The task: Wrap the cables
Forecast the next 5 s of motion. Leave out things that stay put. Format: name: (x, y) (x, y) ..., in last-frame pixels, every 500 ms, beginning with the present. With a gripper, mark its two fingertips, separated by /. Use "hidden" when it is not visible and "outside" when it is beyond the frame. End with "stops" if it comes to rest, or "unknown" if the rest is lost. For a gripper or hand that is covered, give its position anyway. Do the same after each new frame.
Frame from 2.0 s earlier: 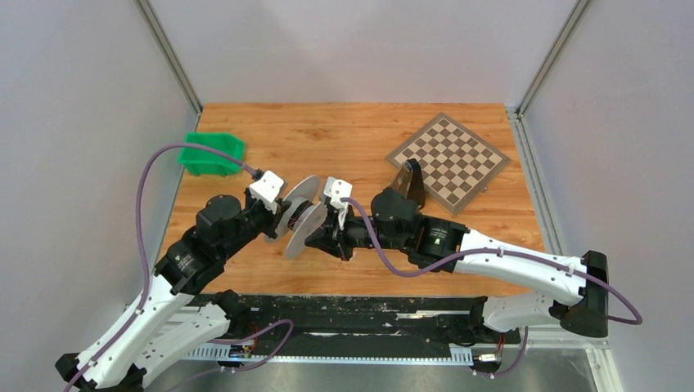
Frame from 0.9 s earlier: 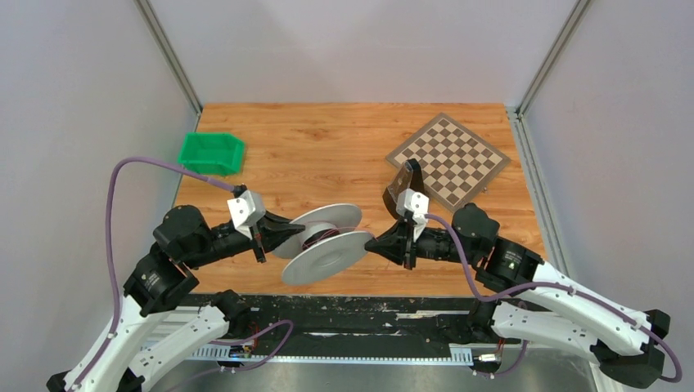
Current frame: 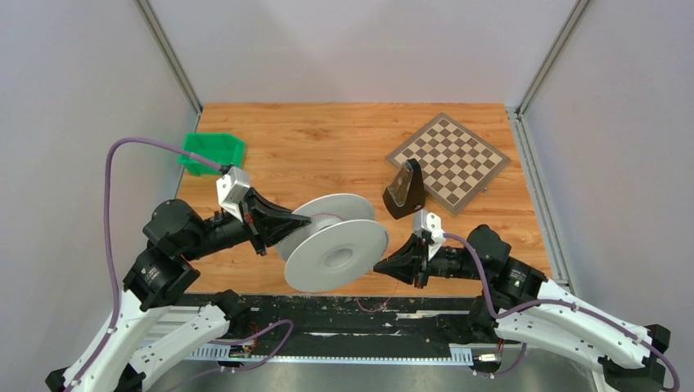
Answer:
white perforated spool: (331, 241) (337, 227) (336, 195) (335, 175) (326, 166) (310, 171) (305, 183) (308, 202) (312, 228) (314, 241) (316, 247)
thin red cable: (343, 251) hidden hidden hidden hidden hidden (304, 184) (309, 203) (313, 229) (314, 241) (316, 247)
robot's left gripper: (311, 218)/(311, 218) (309, 204)/(309, 204) (299, 177)/(299, 177) (297, 165)/(297, 165) (292, 161)/(292, 161) (280, 166)/(280, 166) (283, 173)/(283, 173) (296, 189)/(296, 189) (309, 214)/(309, 214) (307, 226)/(307, 226) (308, 228)/(308, 228)
robot's right gripper: (373, 267)/(373, 266) (371, 264)/(371, 262) (349, 265)/(350, 263) (345, 258)/(345, 255) (333, 243)/(333, 241) (318, 252)/(318, 252) (311, 252)/(311, 251) (321, 243)/(322, 242) (333, 229)/(333, 229) (352, 232)/(353, 230) (362, 239)/(362, 238)

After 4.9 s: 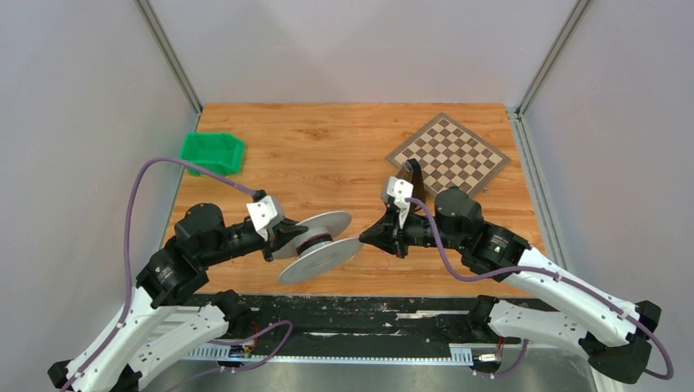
white perforated spool: (316, 246) (319, 252) (324, 250) (327, 245) (331, 235) (333, 222) (330, 203) (331, 200) (334, 196) (335, 192) (335, 188)
robot's left gripper: (308, 228)/(308, 228) (309, 230)/(309, 230) (311, 226)/(311, 226) (308, 218)/(308, 218) (305, 209)/(305, 209) (301, 196)/(301, 196) (293, 182)/(293, 182) (294, 181)/(294, 181) stops
robot's right gripper: (359, 239)/(360, 237) (366, 245)/(367, 242) (374, 253)/(375, 248) (378, 260)/(379, 255) (374, 257)/(375, 251) (376, 254)/(381, 239) (376, 239)/(385, 221) (365, 232)/(372, 218) (368, 230)/(368, 229) (365, 234)/(365, 233) (372, 226)/(372, 225)

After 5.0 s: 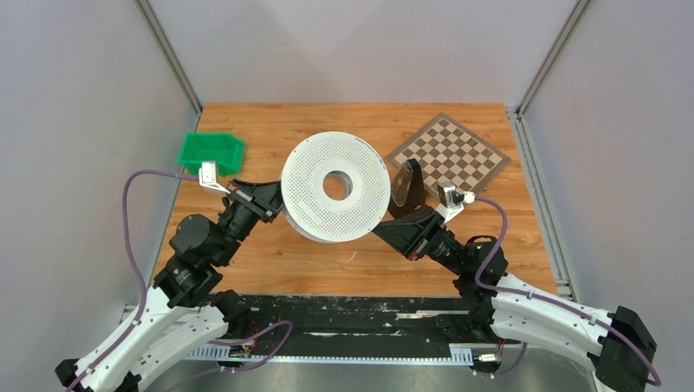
robot's right gripper: (371, 225)/(371, 224) (360, 217)/(360, 217) (345, 217)/(345, 217) (342, 210)/(342, 210) (340, 208)/(340, 209) (350, 207)/(350, 209) (359, 209)/(359, 212) (375, 217)/(376, 220) (389, 206)/(389, 203) (375, 198)/(379, 196) (375, 191)/(382, 190)

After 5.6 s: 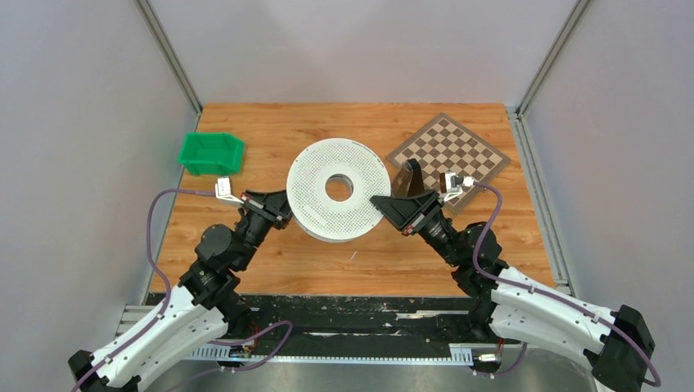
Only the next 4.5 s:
white perforated spool: (338, 191) (337, 188) (329, 186) (309, 190) (292, 186) (286, 188) stops
robot's left gripper: (304, 185)/(304, 185) (295, 196)/(294, 192) (258, 208)/(257, 201) (219, 207)/(242, 199) (230, 206)/(263, 210) (232, 205)/(265, 212) (234, 204)/(267, 213) (245, 202)/(278, 211) (254, 189)/(287, 198) (278, 187)/(308, 195)
robot's right gripper: (373, 195)/(373, 195) (373, 188)/(373, 189) (360, 180)/(360, 180) (332, 184)/(332, 184) (307, 170)/(307, 171) (304, 172)/(308, 177) (313, 169)/(326, 180) (323, 161)/(347, 166) (376, 202)/(406, 198) (426, 216)/(456, 218)

